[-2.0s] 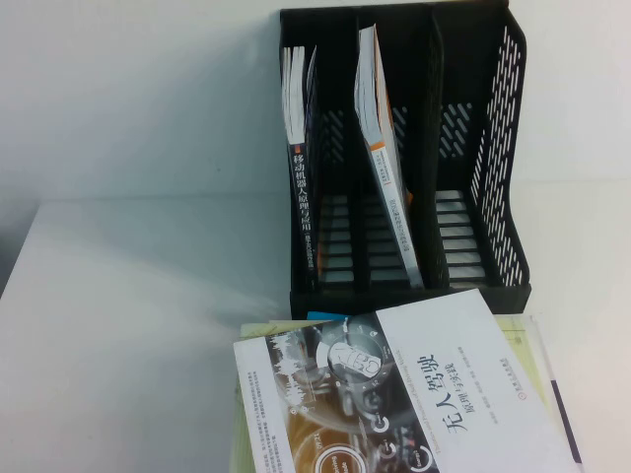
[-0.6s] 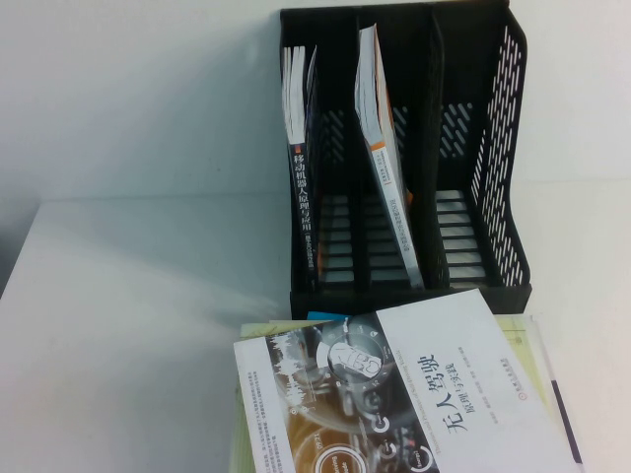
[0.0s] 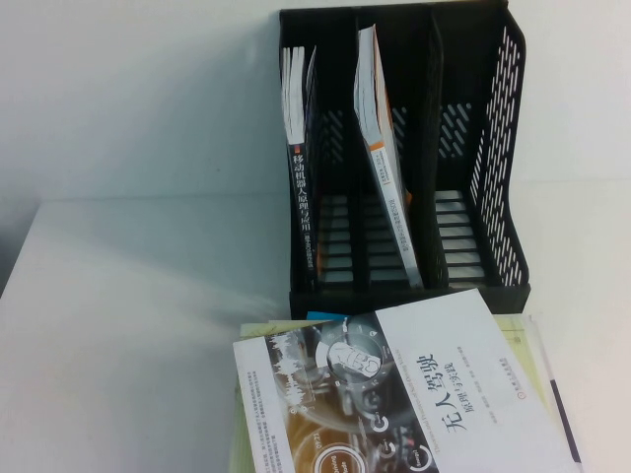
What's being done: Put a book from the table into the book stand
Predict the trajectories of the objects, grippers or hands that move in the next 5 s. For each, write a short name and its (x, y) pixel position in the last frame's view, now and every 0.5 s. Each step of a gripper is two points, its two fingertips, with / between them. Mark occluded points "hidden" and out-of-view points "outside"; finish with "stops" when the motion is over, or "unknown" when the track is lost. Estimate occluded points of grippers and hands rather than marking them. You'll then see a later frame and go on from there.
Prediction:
white book with steering wheel cover: (385, 416) (385, 416) (385, 416) (385, 416) (385, 416) (385, 416) (385, 416) (385, 416) (385, 416) (361, 428) (310, 457)
robot's left gripper: outside outside outside (94, 380)/(94, 380) (171, 395)/(171, 395) (171, 393)/(171, 393) (174, 389)/(174, 389) (175, 389)/(175, 389) (172, 394)/(172, 394) (161, 415)/(171, 403) outside/(210, 448)
robot's right gripper: outside outside outside outside outside (568, 335)/(568, 335) (520, 330)/(521, 330) (508, 345)/(509, 345) (513, 324)/(514, 324) (480, 347)/(481, 346) (447, 385)/(448, 385)

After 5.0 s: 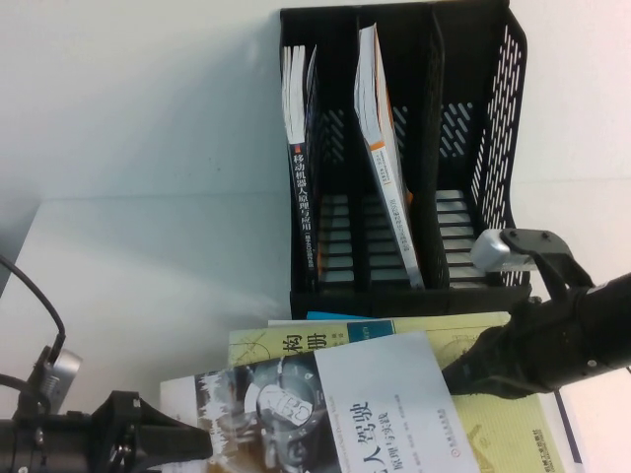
white book with steering wheel cover: (310, 457) (289, 424) (272, 281) (291, 100) (407, 43) (430, 125) (426, 152) (421, 156) (441, 159) (469, 161) (460, 164)
robot's left gripper: outside/(210, 448) (212, 441)/(216, 434) (153, 263)/(159, 257) outside outside (391, 64)/(401, 60) (415, 93)/(425, 88) (376, 84)/(388, 79) (403, 49)/(415, 44) (387, 36)/(419, 22) (410, 29)/(411, 29)
robot's right gripper: (447, 385)/(448, 385) (463, 340)/(463, 339) (549, 187)/(550, 186) (579, 170)/(581, 169) outside outside outside outside outside outside outside

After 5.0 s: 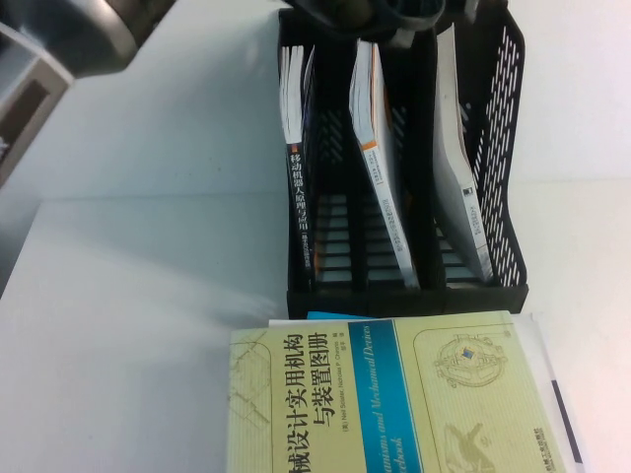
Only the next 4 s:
robot's left gripper: (410, 29)/(411, 29) (418, 155)/(418, 155) (396, 244)/(396, 245) (258, 267)/(258, 267) outside outside outside stops

